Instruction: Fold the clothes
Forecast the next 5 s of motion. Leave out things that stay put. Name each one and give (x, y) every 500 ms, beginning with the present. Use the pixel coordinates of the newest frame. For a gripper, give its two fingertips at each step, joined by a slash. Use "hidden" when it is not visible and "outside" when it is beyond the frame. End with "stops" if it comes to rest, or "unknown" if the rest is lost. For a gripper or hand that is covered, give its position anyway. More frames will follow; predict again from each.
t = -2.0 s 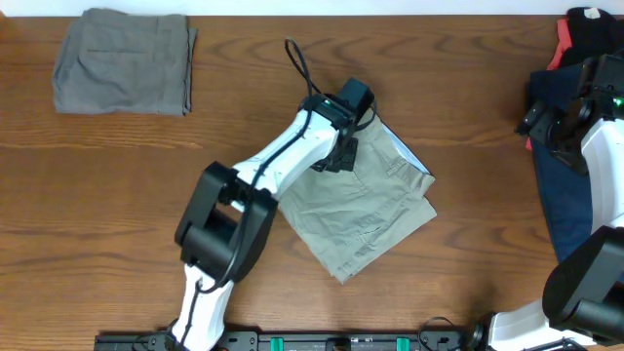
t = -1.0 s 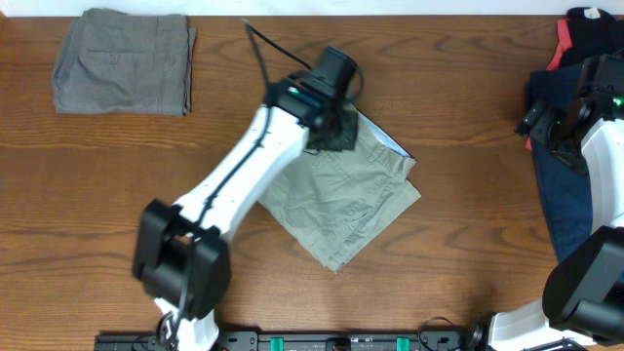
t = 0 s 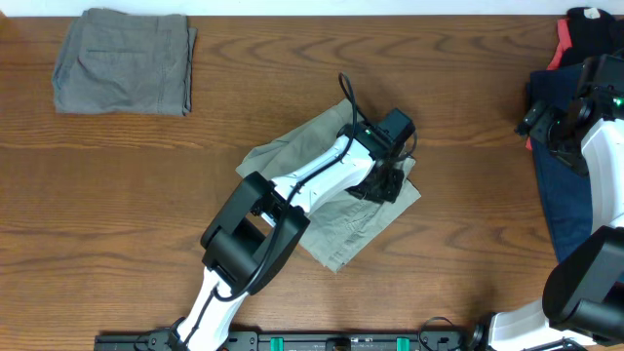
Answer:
khaki shorts: (335, 184) (335, 184) (335, 184) (335, 184) (337, 184) (336, 180) (306, 159) (263, 111) (227, 90) (184, 75) (164, 71)
robot's left gripper: (381, 199)/(382, 200) (304, 167)/(355, 177) (275, 200)/(321, 194) (260, 211)/(300, 194) (271, 214)/(307, 193) (281, 198)/(283, 197) (247, 144)/(248, 144) (216, 91)/(217, 91) (189, 58)/(190, 58) (153, 45)/(155, 46) (133, 36)/(135, 36)

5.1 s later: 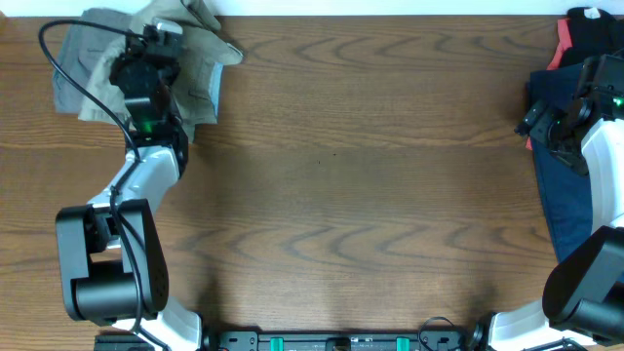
khaki shorts: (161, 70) (157, 74) (146, 78) stops
robot's left gripper: (127, 31)/(130, 32) (121, 32)/(126, 34) (81, 33)/(125, 45) (122, 74)/(161, 91) (126, 63)/(174, 67) (123, 132)/(172, 105) (167, 209)/(217, 184) (173, 244)/(224, 220) (183, 227)/(232, 211) (172, 218)/(219, 209) (170, 202)/(215, 194)

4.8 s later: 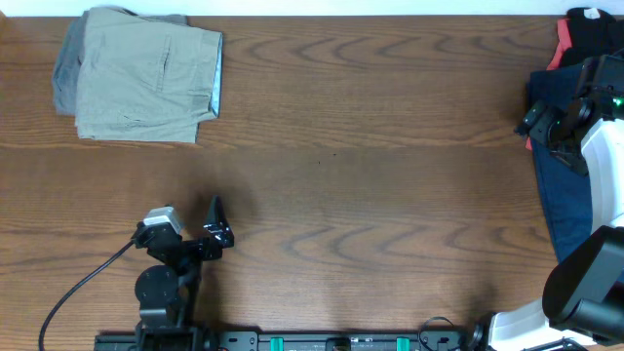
robot's right gripper: (528, 129)/(571, 159) (528, 129)/(571, 159) (528, 129)/(571, 159) (528, 129)/(571, 159) (531, 127)/(574, 157) (558, 96)/(611, 131) (590, 137)/outside (582, 196)/outside (523, 213)/(579, 228) (472, 194)/(513, 201) (444, 194)/(490, 191)

